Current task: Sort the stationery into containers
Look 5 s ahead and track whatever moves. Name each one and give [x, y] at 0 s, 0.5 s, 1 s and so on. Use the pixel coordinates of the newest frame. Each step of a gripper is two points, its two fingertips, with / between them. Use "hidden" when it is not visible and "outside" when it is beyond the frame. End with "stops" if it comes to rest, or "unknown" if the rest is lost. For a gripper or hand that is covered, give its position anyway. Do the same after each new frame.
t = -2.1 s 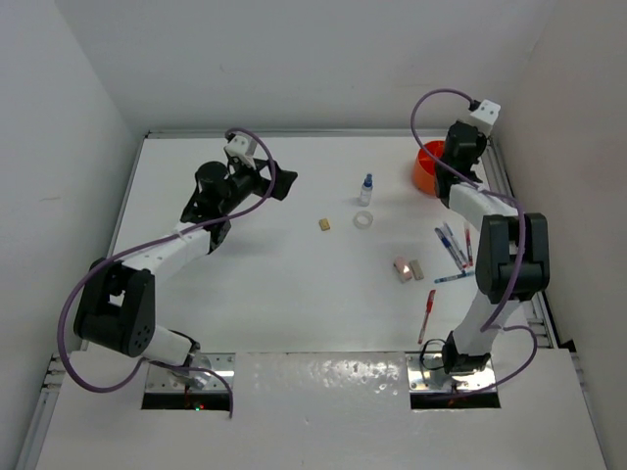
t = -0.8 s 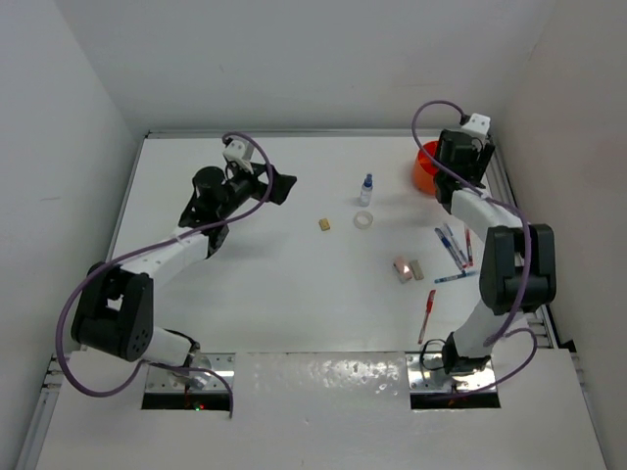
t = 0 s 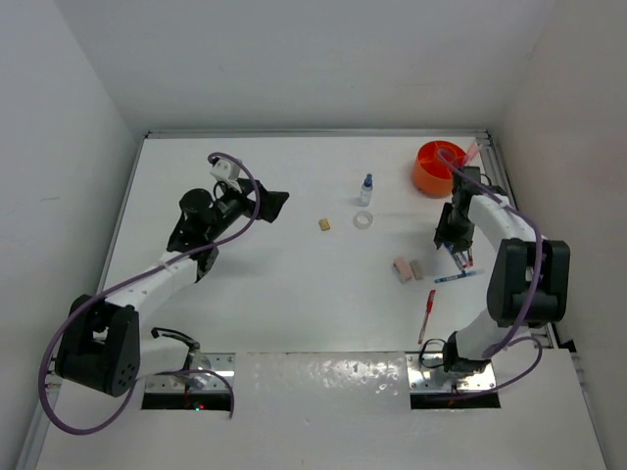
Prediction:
red capped pen: [426, 316] [426, 316] [427, 316] [430, 303] [426, 260] hidden hidden hidden hidden hidden [463, 159]
robot's left gripper: [260, 181]/[287, 192] [259, 182]/[287, 194] [261, 186]/[289, 200] [260, 185]/[288, 199] [260, 187]/[289, 200] [244, 187]/[273, 194] stops
robot's right gripper: [439, 248]/[451, 251] [425, 297]/[440, 304] [421, 310]/[431, 315] [436, 308]/[437, 309] [429, 189]/[430, 189] [449, 124]/[450, 124] [468, 130]/[469, 130] [470, 151]/[470, 151] [461, 153]/[472, 157] [446, 151]/[475, 158] [430, 237]/[449, 240]

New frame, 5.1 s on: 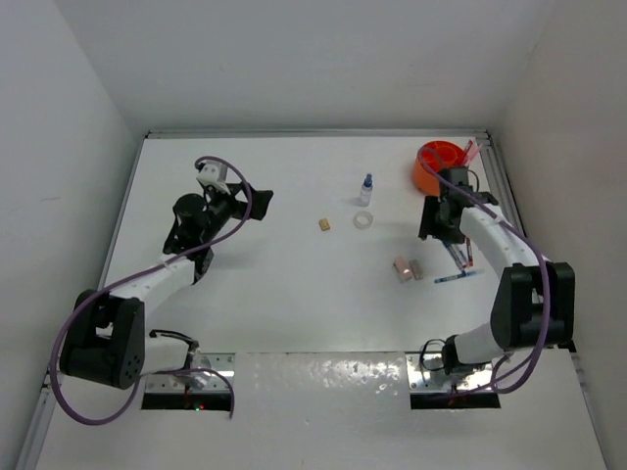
teal blue pen: [458, 277] [458, 277] [458, 277] [458, 277] [458, 277] [460, 282] [459, 264] hidden hidden hidden hidden
pale blue pen: [455, 242] [455, 242] [455, 242] [455, 242] [453, 238] [447, 225] [443, 217] stops
dark blue pen: [450, 250] [450, 250] [450, 250] [450, 250] [447, 246] [439, 233] [433, 224] stops
robot's right gripper: [424, 238]/[445, 241] [394, 262]/[416, 257] [435, 249]/[445, 250] [456, 268]/[471, 279] [452, 271]/[461, 282] [457, 279]/[458, 280] [461, 271]/[461, 272] [444, 174]/[445, 174] [465, 139]/[466, 139] [467, 147]/[468, 147] [462, 158]/[463, 158]

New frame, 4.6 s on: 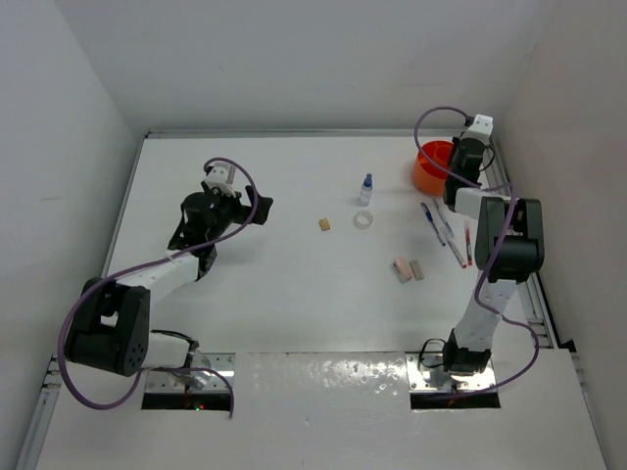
robot's left gripper: [241, 193]/[271, 198] [240, 192]/[269, 197] [239, 191]/[269, 197] [237, 193]/[266, 197] [235, 192]/[265, 196] [236, 192]/[266, 197] [236, 191]/[266, 196] [237, 194]/[267, 200] [254, 208]/[279, 228] stops
robot's right gripper: [466, 148]/[467, 149] [461, 159]/[463, 159] [455, 154]/[477, 158] [470, 229]/[477, 231] [470, 241]/[478, 244] [478, 244]/[479, 245] [475, 207]/[476, 207] [456, 155]/[457, 155] [468, 133]/[469, 133] [468, 148]/[469, 148] [465, 157]/[465, 157]

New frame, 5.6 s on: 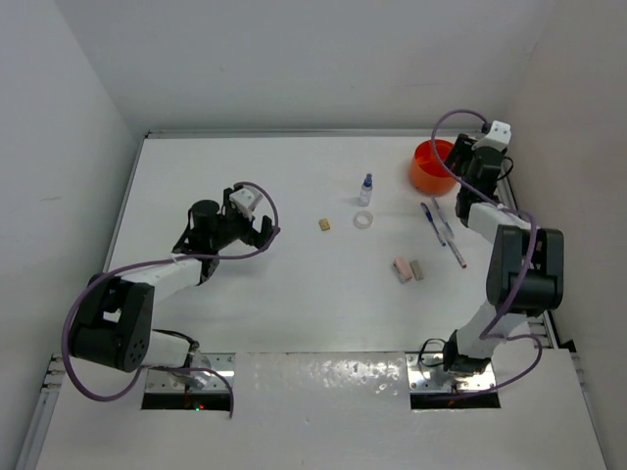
white marker with orange tip: [454, 247] [454, 247] [458, 245] [464, 243] [466, 243] [466, 243] [461, 249] [460, 253] [463, 250] [462, 246] [460, 239]
pale blue pen: [443, 217] [443, 217] [443, 217] [444, 216] [444, 216] [445, 216] [444, 216] [444, 216] [444, 216] [446, 214] [459, 202]
robot's right gripper: [455, 149]/[478, 156] [456, 220]/[462, 220] [448, 253]/[460, 255] [450, 251]/[459, 252] [465, 222]/[477, 227] [474, 234]/[484, 238] [471, 250]/[481, 254] [467, 251]/[481, 256] [459, 252]/[479, 254] [462, 255]/[467, 255] [460, 253]/[461, 253]

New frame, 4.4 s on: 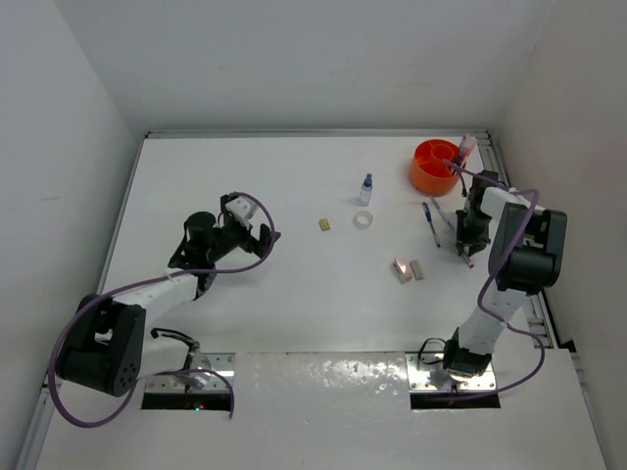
white marker with orange tip: [462, 247] [460, 240] hidden hidden hidden hidden hidden [453, 162] stops
pale blue pen: [444, 216] [457, 204] [461, 200] stops
robot's right gripper: [461, 254]/[469, 255] [462, 256]/[463, 256] [456, 190]/[457, 190] [454, 142]/[455, 143] [459, 154]/[460, 155] [461, 154]/[462, 154] [452, 165]/[462, 167] [454, 159]/[472, 164] [471, 197]/[481, 203] [480, 195]/[485, 200] [474, 194]/[480, 201]

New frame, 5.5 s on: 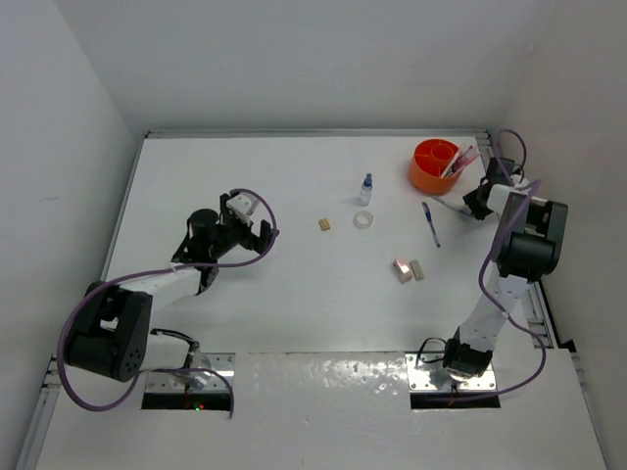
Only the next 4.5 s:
pale blue pen: [452, 207] [446, 215] [448, 215] [449, 217] [445, 228] [442, 241] hidden hidden hidden hidden
robot's right gripper: [469, 205]/[474, 212] [463, 221]/[470, 228] [443, 217]/[464, 213] [451, 215]/[456, 213] [444, 234]/[445, 234] [439, 240]/[446, 239] [442, 235]/[443, 235] [446, 185]/[447, 185] [460, 137]/[460, 138] [462, 140]/[463, 141]

